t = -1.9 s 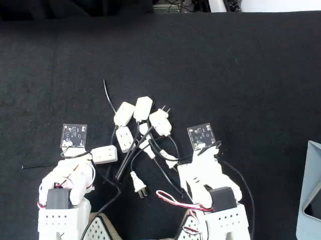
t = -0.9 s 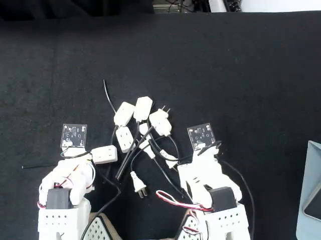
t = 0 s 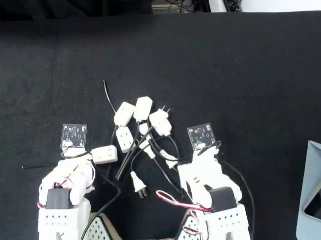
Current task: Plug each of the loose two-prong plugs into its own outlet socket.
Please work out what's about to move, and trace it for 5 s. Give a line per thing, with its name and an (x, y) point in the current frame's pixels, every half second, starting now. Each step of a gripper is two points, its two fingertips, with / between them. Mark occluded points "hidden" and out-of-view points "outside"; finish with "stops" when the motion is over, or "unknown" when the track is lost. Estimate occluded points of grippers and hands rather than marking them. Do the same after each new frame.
white two-prong plug with black cord: (160, 116) (160, 116) (160, 116) (160, 116) (160, 116) (160, 116) (160, 116) (161, 116) (167, 110) (176, 98) (177, 92)
left gripper: (77, 161)/(83, 161) (76, 161)/(82, 161) (64, 160)/(70, 159) stops
right gripper: (194, 166)/(199, 165) (194, 166)/(199, 165) (195, 166)/(200, 164) (203, 149)/(208, 147) (194, 137)/(199, 135) (168, 144)/(177, 137) (164, 157)/(175, 148) (166, 161)/(174, 154) (178, 156)/(185, 151) (196, 148)/(203, 144) (199, 151)/(207, 148)

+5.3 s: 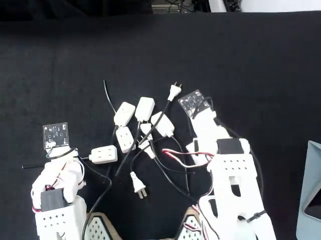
white two-prong plug with black cord: hidden (197, 167) (197, 167) (197, 167) (197, 167) (197, 167) hidden hidden hidden (129, 142) (130, 145)
left gripper: (64, 160)/(70, 159) (64, 160)/(70, 159) (64, 160)/(70, 159) (64, 160)/(70, 159) (64, 160)/(70, 159) (63, 157)/(69, 156) (62, 150)/(67, 149) (60, 142)/(66, 141) (78, 127)/(82, 126) (99, 110)/(102, 110) (108, 110)/(111, 110)
right gripper: (196, 157)/(203, 154) (190, 164)/(205, 158) (190, 163)/(205, 157) (191, 159)/(206, 154) (192, 158)/(204, 156) (191, 155)/(199, 153) (191, 141)/(198, 138) (190, 128)/(197, 124) (165, 134)/(172, 129) (135, 144)/(141, 139) (128, 149)/(135, 143)

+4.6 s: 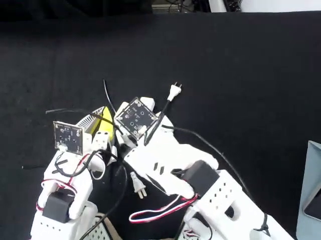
white outlet socket with black cord: (104, 155) (104, 155) (104, 155) (104, 155) (104, 155) (104, 155) (104, 153) hidden hidden (97, 141) (97, 141)
white two-prong plug with black cord: (129, 142) (130, 145) (132, 147) (138, 140) (142, 135) (150, 132) (152, 131) (152, 131) (152, 131) (142, 131) (119, 130)
left gripper: (104, 107)/(106, 106) (109, 110)/(112, 111) (95, 112)/(98, 112) (81, 125)/(84, 126) (86, 142)/(89, 144) (96, 165)/(99, 168) (103, 160)/(107, 165) (102, 150)/(106, 154) (96, 143)/(100, 147) (82, 143)/(87, 145) (66, 142)/(71, 141)
right gripper: (128, 146)/(135, 141) (128, 149)/(135, 143) (130, 150)/(136, 144) (135, 144)/(142, 138) (139, 139)/(146, 134) (147, 136)/(154, 131) (149, 136)/(156, 130) (149, 136)/(156, 130) (149, 136)/(156, 130) (139, 136)/(146, 130) (117, 135)/(123, 129)

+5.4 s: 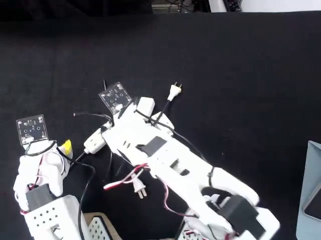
white outlet socket with black cord: (97, 141) (97, 141) (97, 141) (97, 141) (97, 141) (97, 141) (98, 142) (99, 146) (101, 138) (115, 100) (133, 82)
white two-prong plug with black cord: (107, 127) (100, 130) (99, 130) (99, 128) (99, 126) hidden hidden hidden hidden hidden hidden
right gripper: (105, 133)/(111, 126) (98, 134)/(104, 128) (98, 134)/(104, 128) (98, 133)/(104, 127) (99, 132)/(105, 125) (100, 131)/(106, 125) (102, 132)/(108, 125) (103, 135)/(109, 129) (105, 127)/(111, 121) (123, 94)/(130, 89) (141, 79)/(148, 75)

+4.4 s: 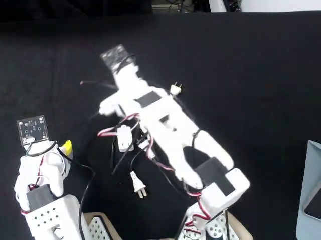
white outlet socket with black cord: (112, 104) (130, 86) (147, 68) (162, 55) (164, 58) stops
white two-prong plug with black cord: (175, 91) (175, 91) (175, 91) (174, 92) (173, 94) (172, 95) hidden hidden hidden (154, 104) (172, 114)
white outlet socket with black cord: hidden hidden hidden (145, 109) (145, 109) (145, 109) (145, 109) (144, 108) (137, 105) stops
right gripper: (119, 97)/(126, 91) (137, 82)/(144, 78) (155, 67)/(162, 64) (170, 58)/(178, 56) (171, 73)/(183, 69) (171, 89)/(185, 83) (168, 109)/(178, 98) (161, 110)/(168, 100) (153, 106)/(158, 100) (155, 109)/(160, 102) (174, 116)/(179, 109)

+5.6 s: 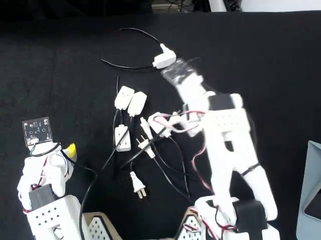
white two-prong plug with black cord: (174, 120) (173, 121) hidden hidden hidden hidden (177, 124) hidden hidden hidden (181, 135)
white outlet socket with black cord: (160, 125) (160, 125) (160, 125) hidden hidden hidden (154, 124) (154, 124) (152, 124) stops
right gripper: (182, 124)/(192, 113) (176, 128)/(182, 115) (172, 129)/(177, 116) (172, 129)/(176, 117) (172, 128)/(176, 118) (173, 128)/(177, 119) (175, 130)/(181, 119) (172, 129)/(178, 117) (168, 127)/(172, 119) (173, 133)/(178, 125) (179, 139)/(185, 131)

